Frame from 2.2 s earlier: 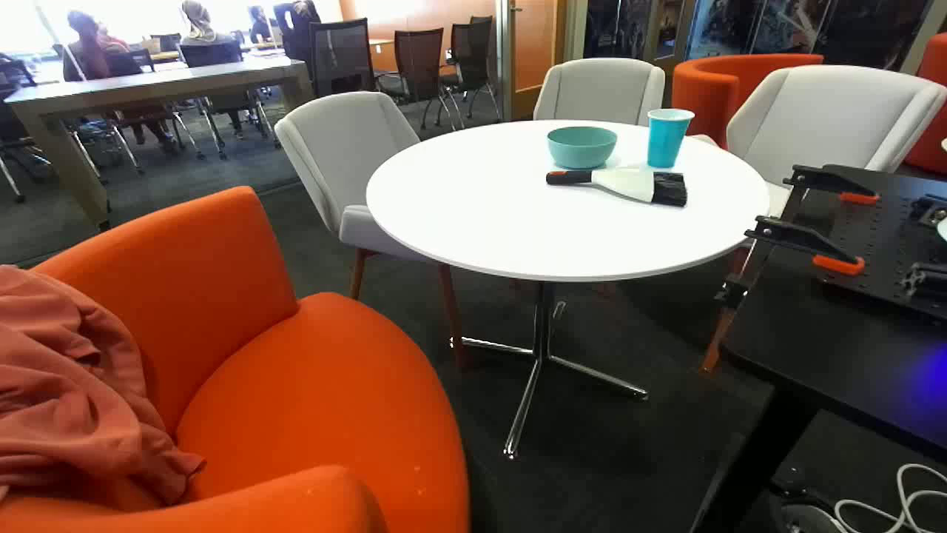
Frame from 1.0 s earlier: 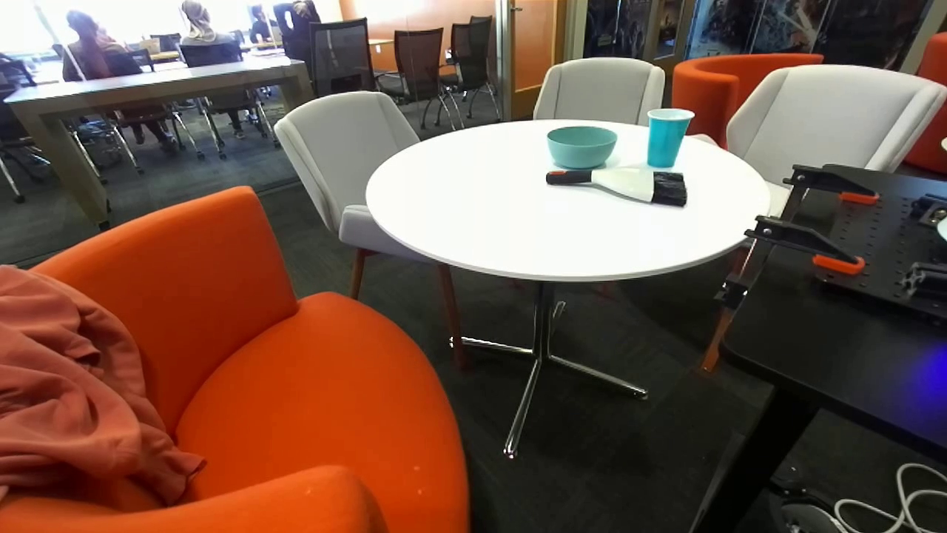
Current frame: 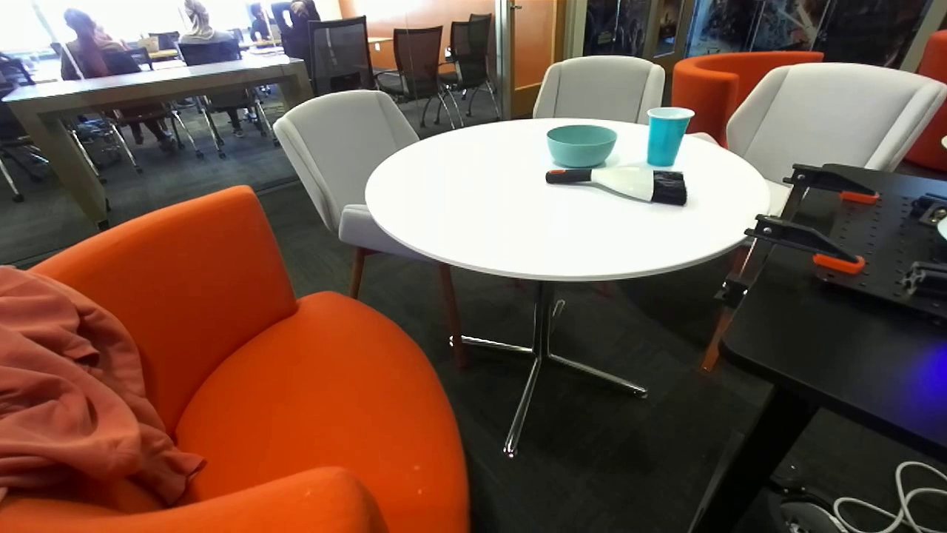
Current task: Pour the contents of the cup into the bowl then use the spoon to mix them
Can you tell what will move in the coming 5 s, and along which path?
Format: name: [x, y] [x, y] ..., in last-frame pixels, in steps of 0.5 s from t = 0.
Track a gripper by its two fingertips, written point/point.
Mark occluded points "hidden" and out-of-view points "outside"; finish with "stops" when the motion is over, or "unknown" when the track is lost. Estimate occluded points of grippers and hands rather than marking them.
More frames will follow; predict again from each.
blue plastic cup: [667, 138] [667, 138] [667, 138] [667, 138] [667, 138] [667, 138] [667, 138] [667, 138] [666, 136] [657, 123] [645, 97]
gripper: outside [749, 21]/[714, 23] [728, 58]/[703, 61] [722, 60]/[699, 65] [700, 72]/[693, 82] [677, 93]/[681, 102] [670, 99]/[678, 109] [664, 107]/[670, 115] [660, 116]/[662, 119] [657, 108]/[657, 109] [647, 67]/[647, 68]

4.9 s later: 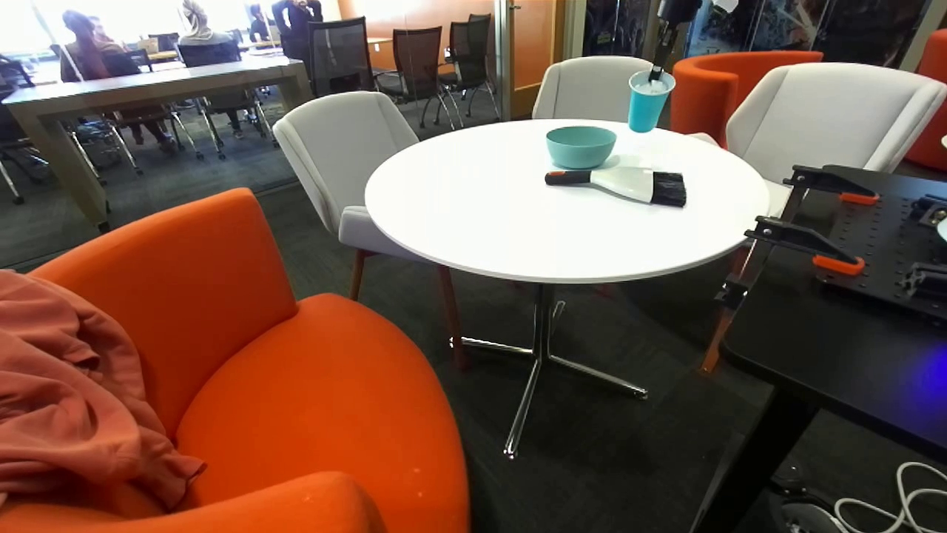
blue plastic cup: [648, 101] [636, 88] [624, 75] [612, 66] [603, 73] [600, 87] [597, 82] [595, 70] hidden hidden [590, 47]
small white pieces: [650, 90] [636, 81] [623, 72] [611, 67] [602, 76] [599, 93] [594, 94] [590, 89] [590, 102] [589, 145] [588, 144]
gripper: [653, 80]/[653, 80] [628, 45]/[627, 46] [617, 47]/[616, 48] [626, 41]/[625, 43] [610, 52]/[609, 54] [606, 70]/[605, 72] [601, 57]/[601, 59] [597, 40]/[597, 42] [600, 48]/[600, 50] [596, 39]/[596, 41] [585, 33]/[586, 35]

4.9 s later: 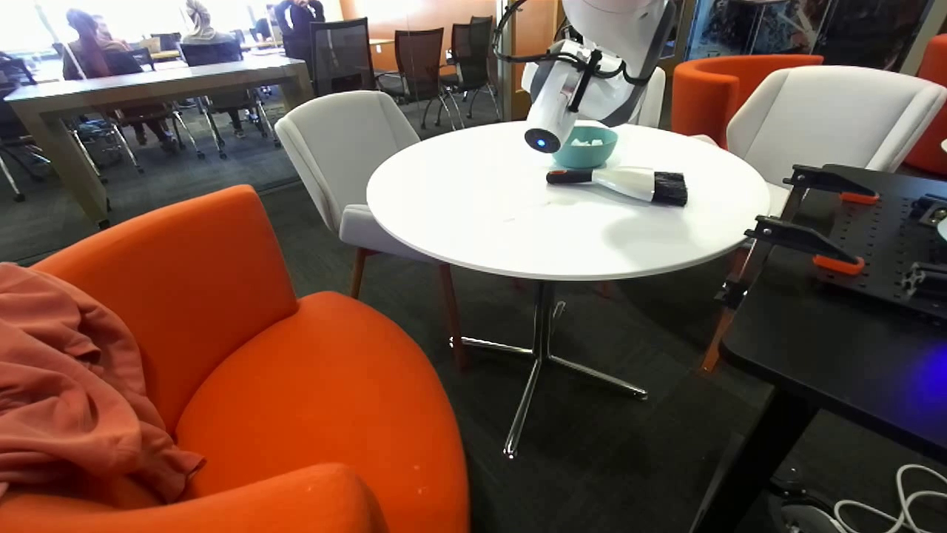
blue plastic cup: [589, 47] [595, 41] hidden [638, 9] [644, 28] [636, 49] [624, 68] [622, 80] [623, 87] [620, 104] [616, 113]
gripper: [586, 32]/[587, 34] [580, 40]/[581, 42] [591, 23]/[591, 26] outside [654, 1]/[653, 3] [636, 30]/[635, 32] [635, 49]/[634, 50] [637, 59]/[636, 59] [641, 69]/[640, 69] [638, 91]/[636, 91] [634, 98]/[632, 98]

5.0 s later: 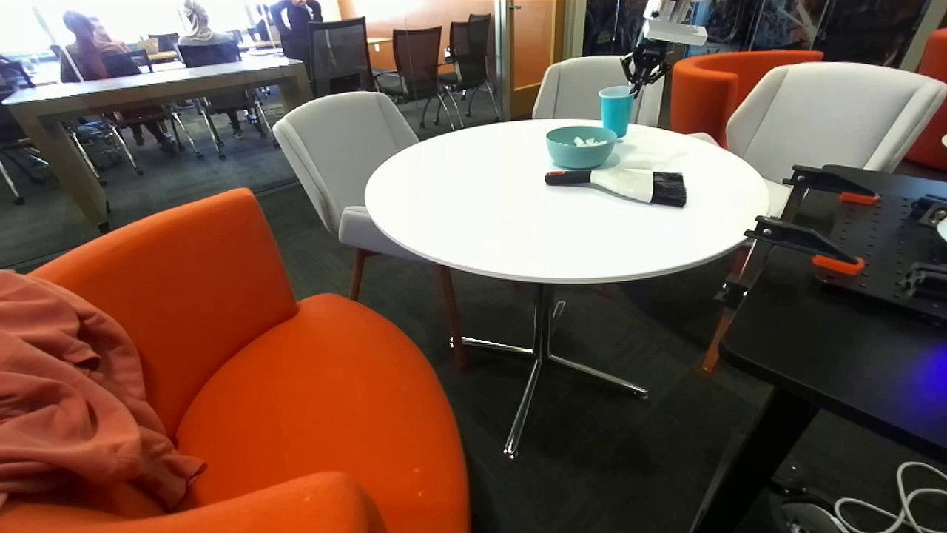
gripper: [634, 98]/[632, 98] [640, 100]/[638, 100] [645, 97]/[631, 95] [645, 63]/[616, 57] [611, 48]/[584, 44] [571, 77]/[551, 77] [571, 90]/[558, 91] [562, 98]/[559, 107] [525, 134]/[537, 151] [518, 139]/[534, 158] [521, 152]/[546, 168]

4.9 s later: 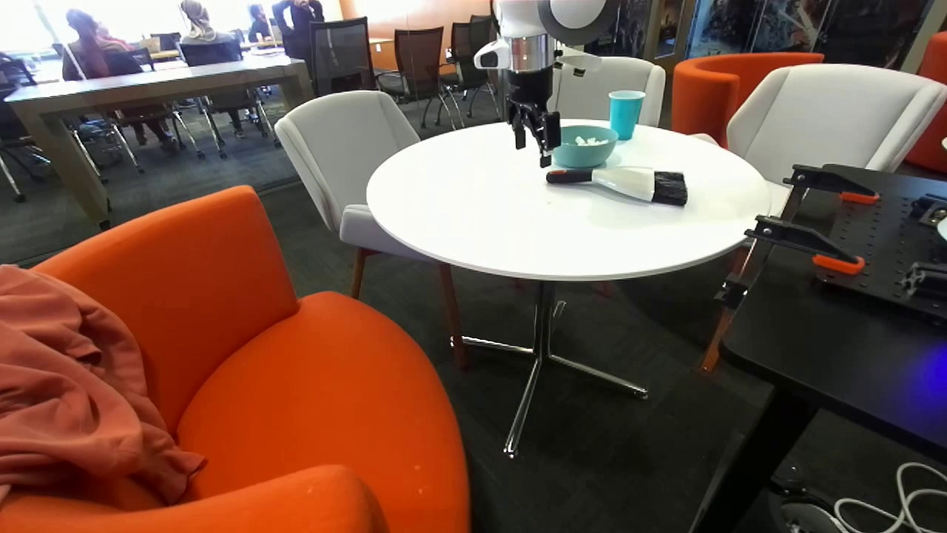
white plastic spoon: [522, 207] [522, 207] [522, 207] [522, 207] [522, 207] [522, 207] [522, 207] [528, 161] [533, 116] [572, 88] [616, 64]
gripper: [520, 150]/[544, 166] [521, 173]/[552, 186] [522, 188]/[549, 201] [525, 189]/[547, 202] [524, 198]/[541, 209] [526, 203]/[534, 208] [529, 205]/[530, 206] [523, 167]/[524, 169] [542, 108]/[543, 110] [598, 74]/[599, 76] [631, 49]/[632, 50]

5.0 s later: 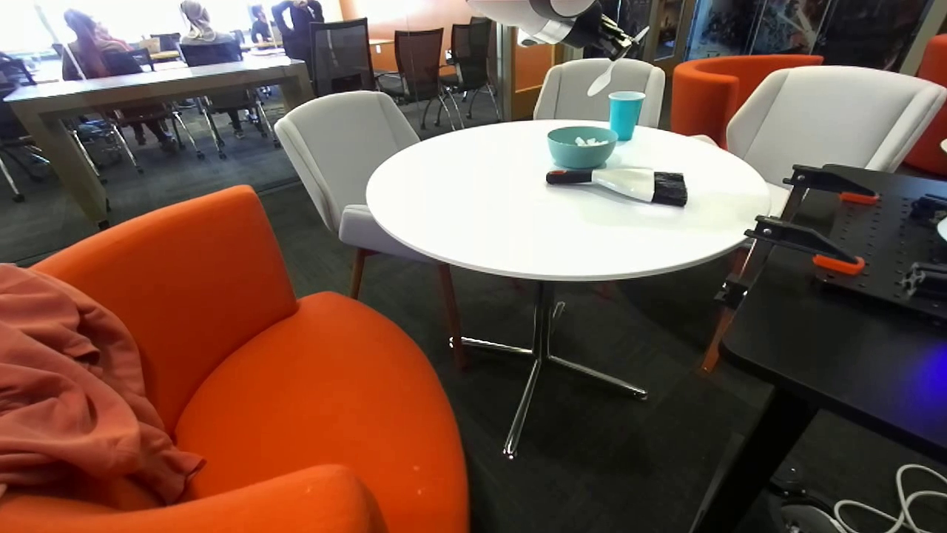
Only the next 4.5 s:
white plastic spoon: [616, 64] [609, 74] [603, 85] [598, 95] [596, 102] [596, 113] [597, 117] [595, 120] [587, 121] [577, 121]
gripper: [631, 49]/[632, 50] [638, 44]/[639, 45] [616, 59]/[617, 59] [602, 85]/[603, 85] [600, 92]/[602, 92] [599, 107]/[600, 107] [603, 111]/[605, 111] [606, 110]/[607, 110] [599, 111]/[600, 112] [587, 107]/[588, 107]

